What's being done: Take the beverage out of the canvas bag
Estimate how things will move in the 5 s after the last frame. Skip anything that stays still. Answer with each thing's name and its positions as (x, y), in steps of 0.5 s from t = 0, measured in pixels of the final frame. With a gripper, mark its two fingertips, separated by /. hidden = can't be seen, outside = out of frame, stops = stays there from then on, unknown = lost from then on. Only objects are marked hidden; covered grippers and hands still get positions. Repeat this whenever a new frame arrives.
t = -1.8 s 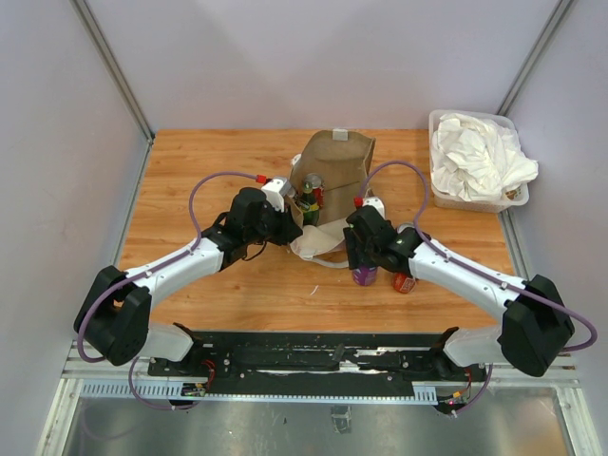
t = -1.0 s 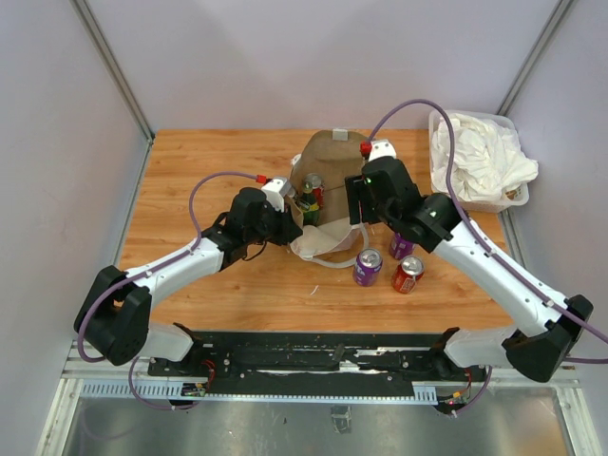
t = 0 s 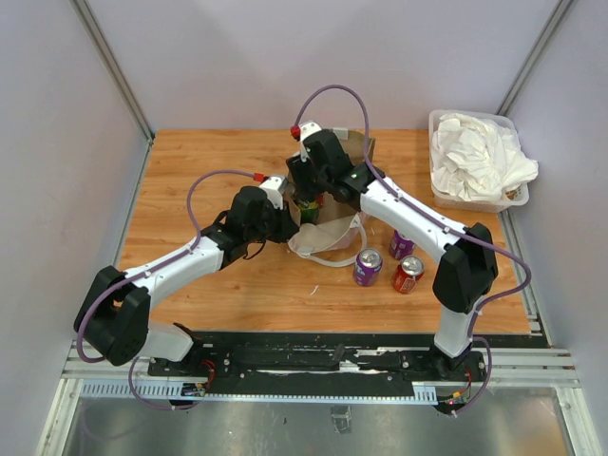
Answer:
canvas bag: (331, 194) (331, 192) (331, 190) (331, 185) (331, 182) (332, 180) (329, 180) stops
green glass bottle: (308, 204) (308, 203) (308, 201) (308, 195) (338, 177) (396, 171) (401, 206) (385, 217) (374, 225) (371, 228) (371, 228)
red cola can: (314, 190) (315, 189) (316, 187) (317, 183) stops
robot's left gripper: (295, 226)/(298, 227) (294, 225)/(296, 226) (295, 222)/(297, 222) (294, 216)/(297, 216) (289, 209)/(292, 209) (290, 209)/(292, 209) (282, 208)/(285, 208) (275, 210)/(278, 210) stops
robot's right gripper: (299, 185)/(317, 176) (300, 184)/(314, 177) (302, 185)/(309, 181) (299, 181)/(306, 177) (310, 143)/(318, 138) (395, 132)/(407, 128) (392, 182)/(402, 178) (378, 187)/(388, 184) (366, 210)/(374, 207) (365, 211)/(378, 207) (364, 183)/(391, 176)

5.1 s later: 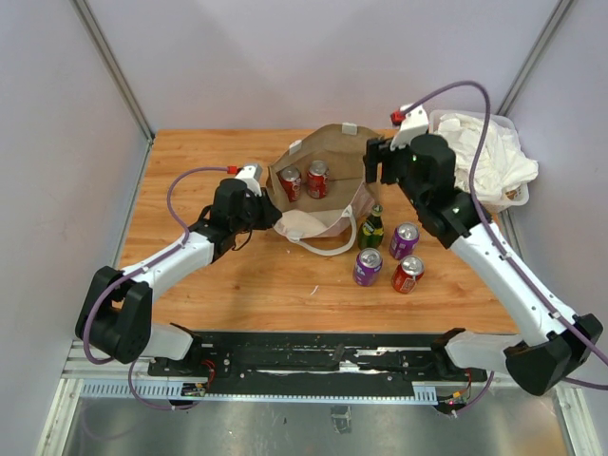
red cola can: (317, 180) (317, 180) (317, 180) (317, 180) (317, 180) (318, 179) (324, 175) hidden (351, 279) (329, 284) (325, 282)
robot's right gripper: (364, 158)/(393, 150) (321, 151)/(345, 141) (307, 172)/(330, 162) (305, 177)/(329, 166) (304, 177)/(328, 167) (307, 175)/(325, 168) (314, 158)/(334, 150) (315, 192)/(336, 176) (335, 276)/(354, 260) (317, 280)/(335, 266) (308, 278)/(333, 261)

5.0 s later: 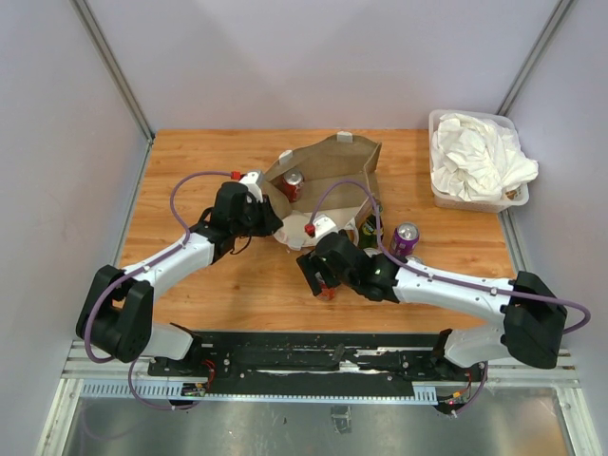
red cola can: (292, 186) (291, 186) (291, 186) (291, 186) (291, 185) (291, 185) (296, 181) (317, 160) (366, 233) (399, 272) hidden
robot's left gripper: (279, 222)/(282, 222) (279, 222)/(283, 222) (280, 216)/(284, 216) (281, 214)/(285, 214) (280, 211)/(285, 211) (280, 210)/(285, 210) (280, 211)/(285, 211) (280, 211)/(285, 211) (280, 212)/(285, 212) (278, 202)/(289, 201) (270, 202)/(294, 200)
robot's right gripper: (308, 277)/(333, 260) (292, 207)/(324, 190) (293, 183)/(322, 174) (278, 182)/(306, 173) (277, 179)/(304, 171) (276, 184)/(300, 177) (282, 185)/(300, 178) (299, 157)/(320, 145) (353, 232)/(377, 216) (387, 274)/(409, 259) (369, 303)/(388, 287)

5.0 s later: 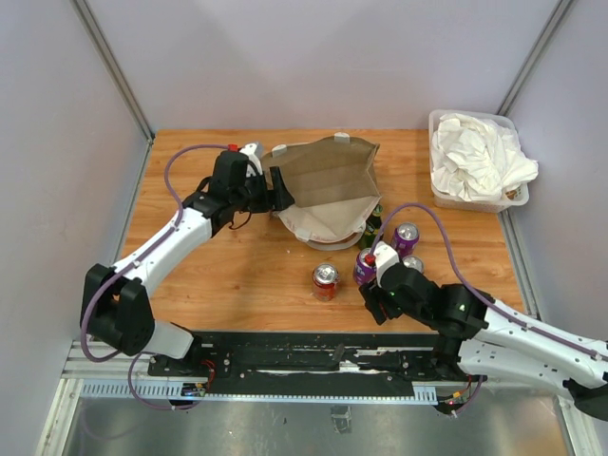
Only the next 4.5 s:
canvas bag: (324, 189) (324, 189) (320, 188) (321, 183) (322, 177) (324, 166) stops
robot's left gripper: (270, 202)/(294, 199) (279, 203)/(285, 202) (273, 196)/(273, 196) (264, 196)/(279, 192) (260, 195)/(284, 188) (257, 186)/(282, 180) (251, 184)/(277, 180) (235, 183)/(264, 181) (210, 196)/(243, 192) (184, 211)/(219, 204)
robot's right gripper: (368, 303)/(387, 287) (354, 303)/(373, 290) (352, 300)/(372, 287) (353, 302)/(373, 290) (351, 306)/(380, 289) (362, 287)/(395, 270) (396, 238)/(438, 231) (471, 203)/(514, 216) (502, 224)/(539, 249) (501, 228)/(538, 254)

